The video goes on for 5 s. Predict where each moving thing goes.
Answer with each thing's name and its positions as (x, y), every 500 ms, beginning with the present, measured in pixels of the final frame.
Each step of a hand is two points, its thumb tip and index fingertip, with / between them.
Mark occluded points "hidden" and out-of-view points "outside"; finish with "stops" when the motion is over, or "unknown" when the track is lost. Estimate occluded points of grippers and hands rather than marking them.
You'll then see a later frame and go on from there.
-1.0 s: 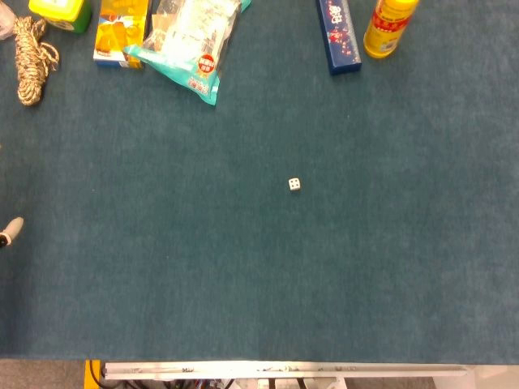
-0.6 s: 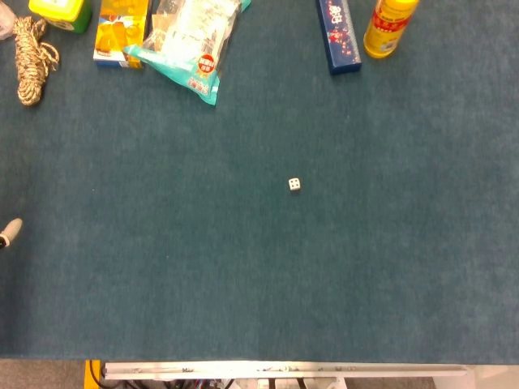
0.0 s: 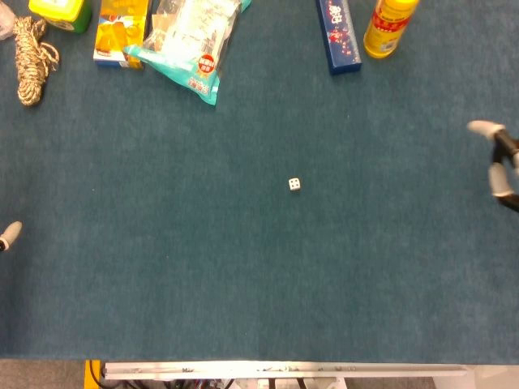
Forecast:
small white die: (294, 184) (294, 184) (294, 184) (294, 184) (294, 184) (298, 184) (305, 189) (308, 192) (311, 197) (311, 205) (311, 207)
left robot hand: (19, 224)/(0, 151) (17, 227)/(0, 154) (17, 227)/(0, 154) (12, 229)/(0, 156) (7, 229)/(0, 156) (5, 228)/(0, 155) (10, 227)/(0, 154) (10, 227)/(0, 154) (8, 227)/(0, 154) stops
right robot hand: (495, 165)/(470, 126) (392, 177)/(352, 154) (343, 186)/(309, 176) (324, 190)/(297, 186) (310, 189)/(283, 186) (315, 184)/(290, 180) (335, 182)/(309, 176) (337, 184)/(311, 179) (336, 192)/(310, 188) (347, 194)/(318, 188) (399, 179)/(376, 154)

